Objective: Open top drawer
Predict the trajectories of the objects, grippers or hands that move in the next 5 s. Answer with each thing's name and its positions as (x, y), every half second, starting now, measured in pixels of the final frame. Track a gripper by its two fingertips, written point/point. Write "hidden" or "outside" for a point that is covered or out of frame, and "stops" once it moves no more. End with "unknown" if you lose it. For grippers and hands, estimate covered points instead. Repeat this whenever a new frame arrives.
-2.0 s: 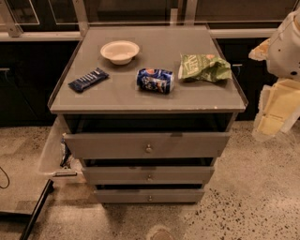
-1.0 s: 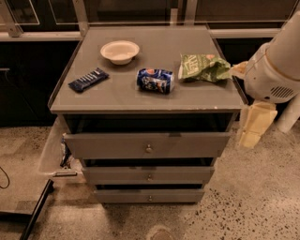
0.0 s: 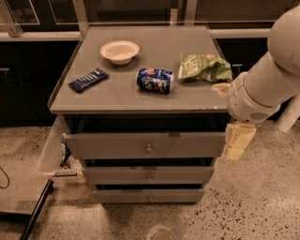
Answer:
robot gripper with tan fingers: (212, 87)/(229, 158) (202, 99)/(214, 169) (190, 111)/(201, 179) (184, 120)/(196, 184) (182, 123)/(194, 184) (183, 123)/(193, 181) (181, 124)/(190, 177) (180, 127)/(186, 169) (180, 130)/(182, 162) (180, 133)/(182, 159) (180, 135)/(181, 156)

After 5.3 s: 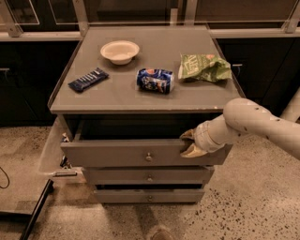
grey wooden drawer with knob: (147, 126) (147, 127) (148, 128) (148, 130) (148, 133) (148, 134) (148, 136) (148, 140) (148, 142) (148, 144) (148, 146)
robot gripper with tan fingers: (180, 137)/(181, 155) (180, 138)/(182, 157) (181, 139)/(183, 161) (182, 142)/(183, 162) (183, 145)/(183, 164) (184, 146)/(184, 165) (186, 149)/(187, 169) (188, 155)/(189, 175) (188, 159)/(190, 178) (189, 160)/(193, 184) (192, 161)/(201, 199)

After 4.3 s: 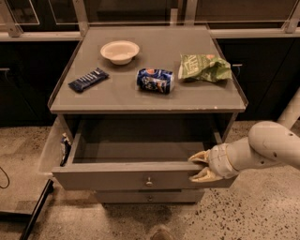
grey wooden drawer with knob: (148, 143) (148, 146) (148, 148) (148, 150) (148, 156) (148, 162) (148, 165) stops
robot gripper with tan fingers: (188, 160)/(190, 179) (191, 161)/(198, 194) (194, 162)/(206, 209) (197, 165)/(209, 217) (199, 176)/(202, 206) (201, 183)/(203, 208) (201, 185)/(203, 208) (201, 186)/(205, 214) (198, 172)/(208, 214) (194, 150)/(209, 205) (190, 127)/(211, 196)

